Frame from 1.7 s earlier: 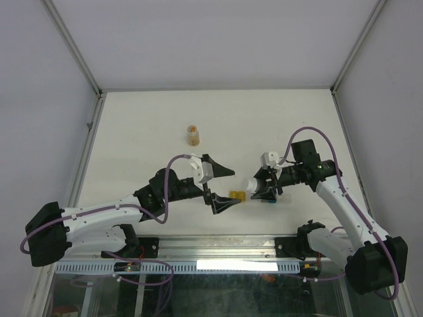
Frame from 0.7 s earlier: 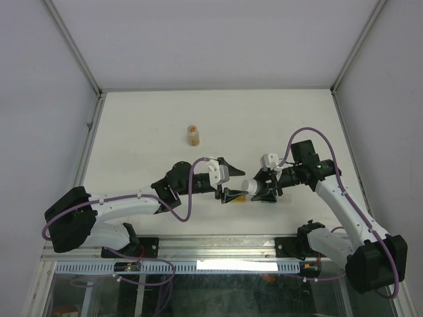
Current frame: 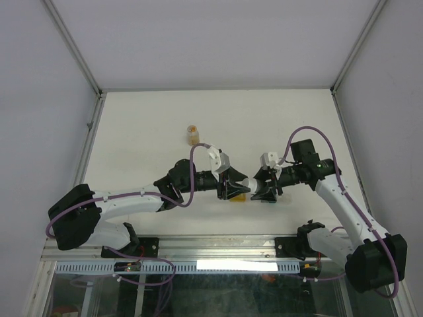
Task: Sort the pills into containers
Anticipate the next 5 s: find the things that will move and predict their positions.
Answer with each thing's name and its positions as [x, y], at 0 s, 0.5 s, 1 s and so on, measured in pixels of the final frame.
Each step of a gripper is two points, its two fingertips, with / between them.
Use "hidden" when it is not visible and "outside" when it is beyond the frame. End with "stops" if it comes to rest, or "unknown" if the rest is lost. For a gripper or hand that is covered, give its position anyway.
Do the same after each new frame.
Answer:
robot's left gripper: [248, 179]/[250, 188] [244, 176]/[249, 179] [241, 176]/[247, 176] [242, 177]/[247, 175] [243, 177]/[255, 172] [229, 179]/[242, 182] [234, 177]/[240, 205] [238, 175]/[243, 197] [244, 176]/[247, 193] [246, 181]/[247, 192] [244, 178]/[248, 186]

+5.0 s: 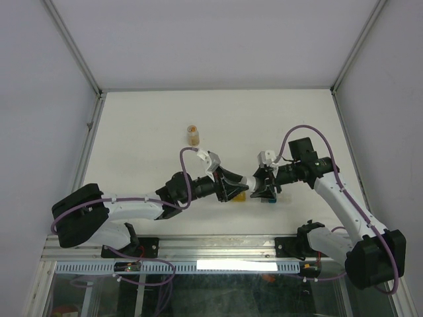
white bottle cap: [245, 182] [247, 179] [246, 179] [245, 180] [245, 181] [245, 182] [244, 182] [245, 181] [245, 181] [241, 176] [239, 174]
robot's left gripper: [244, 179]/[248, 185] [245, 177]/[251, 179] [243, 174]/[256, 179] [234, 170]/[248, 188] [237, 166]/[240, 192] [245, 167]/[246, 189] [246, 169]/[247, 187] [248, 176]/[248, 186] [247, 175]/[248, 185] [243, 170]/[245, 178] [239, 170]/[242, 177]

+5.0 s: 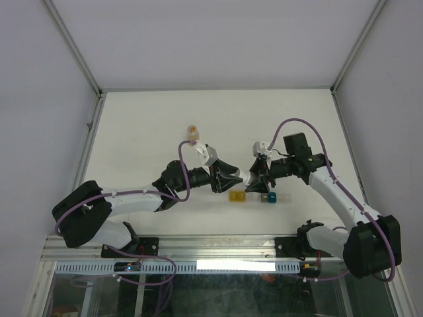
white pill bottle: [251, 178] [251, 179] [250, 179] [253, 176] [256, 173] [264, 154] [293, 108] [286, 129] [269, 158] [269, 193] [270, 196]
white bottle cap: [239, 174] [236, 172] [226, 166] hidden hidden hidden hidden hidden hidden [186, 164] [186, 164]
robot's left gripper: [239, 170]/[242, 177] [235, 168]/[238, 175] [223, 163]/[228, 168] [182, 167]/[190, 167] [172, 164]/[188, 162] [178, 149]/[197, 150] [192, 144]/[204, 156] [199, 150]/[207, 166] [198, 163]/[207, 176] [197, 168]/[206, 182] [196, 169]/[205, 183]
robot's right gripper: [245, 189]/[244, 178] [245, 190]/[244, 179] [245, 190]/[245, 179] [249, 187]/[248, 175] [252, 184]/[252, 172] [255, 176]/[256, 163] [272, 110]/[275, 96] [275, 125]/[278, 110] [261, 169]/[263, 157] [266, 203]/[267, 190] [270, 205]/[270, 193]

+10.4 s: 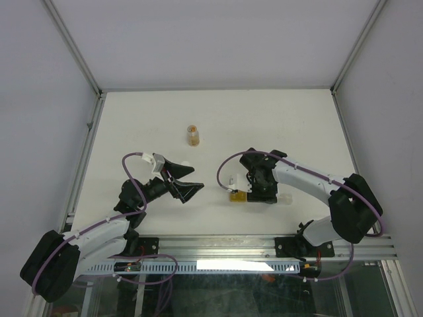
white pill bottle: hidden hidden hidden hidden [264, 192] [258, 151] [260, 149] [260, 153] [260, 153] [260, 153] [261, 160]
robot's left gripper: [193, 168]/[203, 183] [193, 168]/[203, 183] [193, 169]/[203, 184] [193, 169]/[203, 184] [192, 169]/[203, 183] [186, 162]/[202, 166] [176, 164]/[193, 164] [179, 162]/[192, 163] [181, 164]/[192, 165] [182, 165]/[191, 166] [195, 161]/[203, 161]
robot's right gripper: [270, 202]/[269, 190] [271, 203]/[270, 192] [270, 203]/[269, 191] [271, 203]/[271, 191] [264, 204]/[265, 192] [244, 156]/[247, 144] [251, 161]/[253, 147] [250, 160]/[251, 148] [250, 160]/[251, 148] [250, 161]/[251, 148] [251, 168]/[251, 155]

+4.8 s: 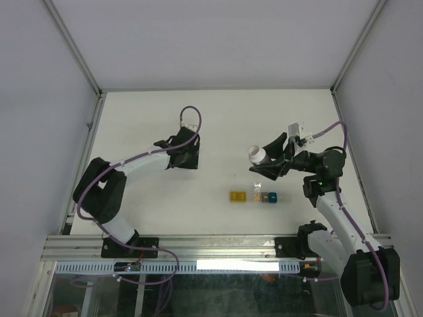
white pill bottle: [259, 157] [265, 167] [264, 171] [260, 175] stops
white bottle cap: hidden [226, 166] [233, 164] [242, 165] [246, 167] [248, 169] [249, 169] [249, 170] stops
robot's left gripper: [188, 165]/[196, 166] [220, 159]/[224, 161] [233, 162]/[233, 166] [242, 160]/[243, 164] [246, 163]/[248, 167] [247, 165]/[249, 169] [248, 165]/[251, 169] [247, 163]/[251, 168] [250, 166]/[253, 172] [255, 169]/[254, 179] [253, 167]/[250, 184]
robot's right gripper: [250, 165]/[251, 153] [256, 177]/[256, 162] [256, 180]/[256, 166] [250, 186]/[250, 172] [250, 186]/[250, 173] [250, 185]/[250, 172] [249, 184]/[250, 171] [249, 183]/[250, 171] [249, 186]/[249, 174] stops

